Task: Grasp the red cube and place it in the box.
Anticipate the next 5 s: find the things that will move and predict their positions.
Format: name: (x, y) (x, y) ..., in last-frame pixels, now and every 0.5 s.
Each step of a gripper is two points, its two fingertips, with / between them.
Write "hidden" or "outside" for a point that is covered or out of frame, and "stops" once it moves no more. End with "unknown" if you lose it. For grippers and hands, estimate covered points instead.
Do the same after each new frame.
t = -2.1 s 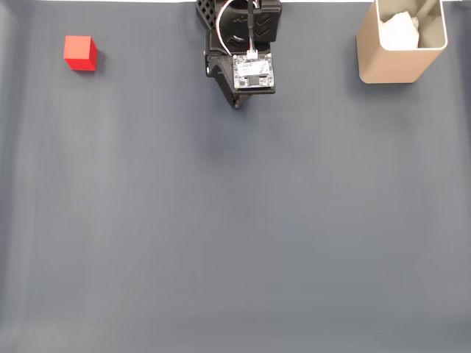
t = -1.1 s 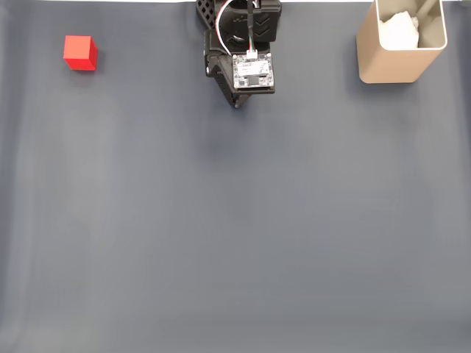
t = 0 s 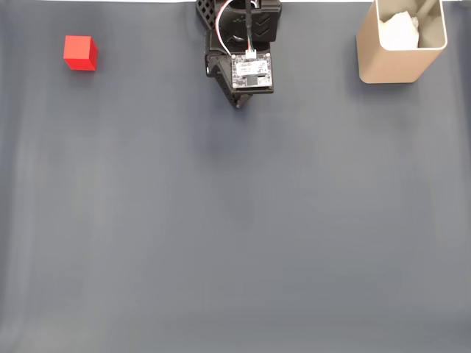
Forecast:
black robot gripper: (236, 107)/(239, 108) (234, 109)/(237, 110) (233, 125)/(237, 127) (214, 126)/(219, 129) (195, 127)/(200, 131) (151, 112)/(156, 117) (108, 85)/(111, 90) (80, 65)/(81, 71) (72, 46)/(72, 53) (72, 31)/(72, 42) (77, 22)/(76, 46)

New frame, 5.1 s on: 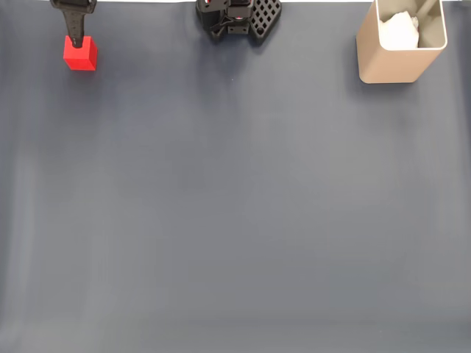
black robot gripper: (78, 21)/(77, 47) (79, 16)/(77, 53) (84, 21)/(80, 61) (86, 26)/(82, 67) (89, 30)/(84, 72) (90, 35)/(84, 79) (87, 39)/(79, 85) (84, 41)/(75, 88) (81, 42)/(72, 89) (80, 44)/(71, 91) (80, 45)/(70, 92)

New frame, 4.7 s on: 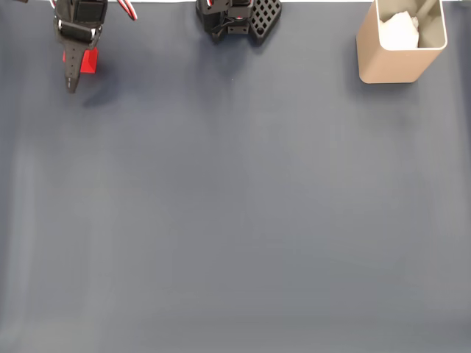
red cube: (80, 56) (80, 56) (79, 57) (78, 58) (88, 62) (86, 103) (125, 140) (205, 160) (275, 146) (328, 117) (370, 92)
black robot gripper: (80, 45)/(71, 93) (79, 45)/(70, 91) (78, 46)/(69, 85) (76, 46)/(69, 76) (83, 49)/(82, 78) (78, 91)/(90, 122) (111, 136)/(140, 159) (187, 163)/(226, 171) (257, 154)/(298, 150) (313, 131)/(349, 113) (360, 105)/(387, 81)

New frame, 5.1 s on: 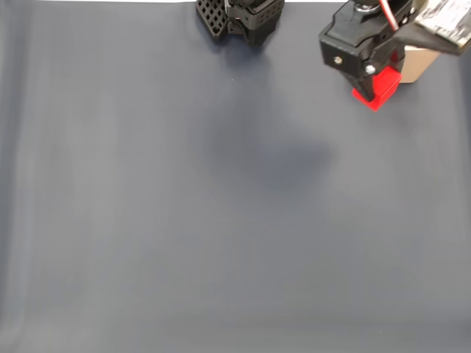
red cube: (378, 87) (403, 64) (414, 42) (421, 25) (420, 20) (419, 18) (419, 19) (407, 50) (400, 48) (394, 45) (389, 43)
black robot gripper: (369, 100)/(394, 75) (397, 77)/(413, 50) (414, 56)/(422, 27) (425, 36)/(426, 9) (424, 31)/(423, 4) (422, 29)/(422, 3) (423, 30)/(422, 4) (433, 29)/(425, 0) (432, 29)/(425, 0) (432, 29)/(425, 0) (431, 34)/(425, 7)

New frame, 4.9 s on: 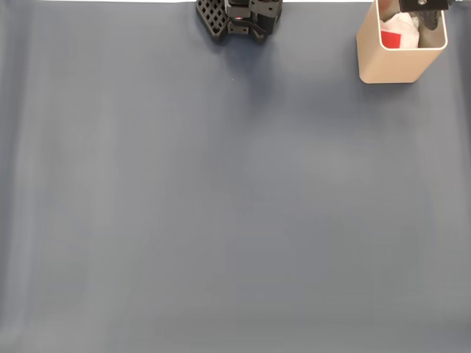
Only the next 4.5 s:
black robot gripper: (431, 29)/(425, 0) (428, 51)/(428, 34) (408, 86)/(412, 79) (351, 134)/(357, 131) (284, 158)/(291, 157) (245, 151)/(252, 152) (228, 140)/(235, 141) (226, 137)/(232, 138) (227, 125)/(231, 127) (231, 107)/(234, 109)

